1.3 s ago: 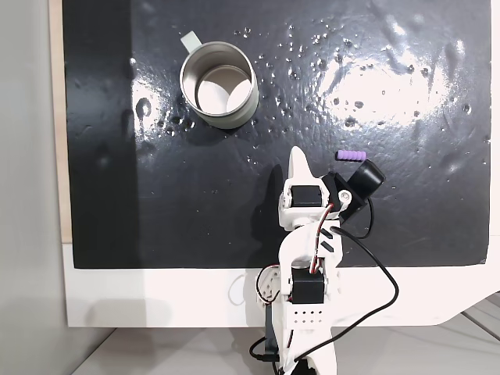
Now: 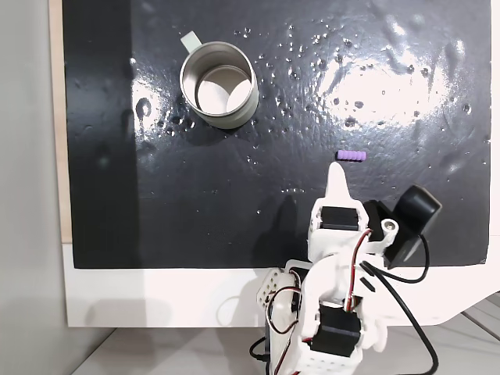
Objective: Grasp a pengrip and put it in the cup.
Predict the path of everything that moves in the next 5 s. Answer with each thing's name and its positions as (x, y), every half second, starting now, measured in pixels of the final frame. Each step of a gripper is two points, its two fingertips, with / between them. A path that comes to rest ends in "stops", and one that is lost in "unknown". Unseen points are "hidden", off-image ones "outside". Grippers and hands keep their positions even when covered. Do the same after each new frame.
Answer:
purple pengrip: (352, 155) (352, 155) (352, 155) (352, 155) (352, 155) (352, 156) (358, 153) (384, 143) (365, 113) (331, 89) hidden
gripper: (340, 168)/(355, 170) (383, 171)/(415, 179) (372, 164)/(402, 166) (365, 158)/(392, 158) (360, 157)/(383, 156) (359, 150)/(372, 149) (361, 148)/(362, 148) (396, 130)/(397, 130) (385, 102)/(387, 102) (294, 45)/(296, 45) (207, 59)/(209, 58)

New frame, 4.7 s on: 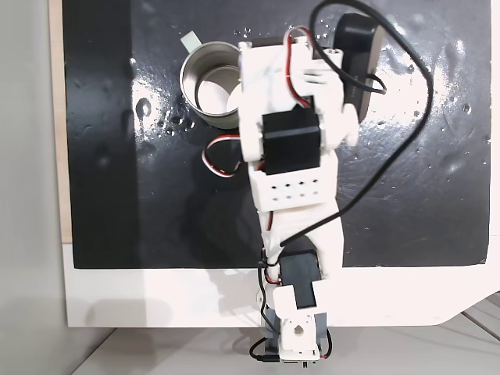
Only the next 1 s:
gripper: (252, 44)/(253, 44) (203, 59)/(205, 59) (204, 59)/(258, 43)

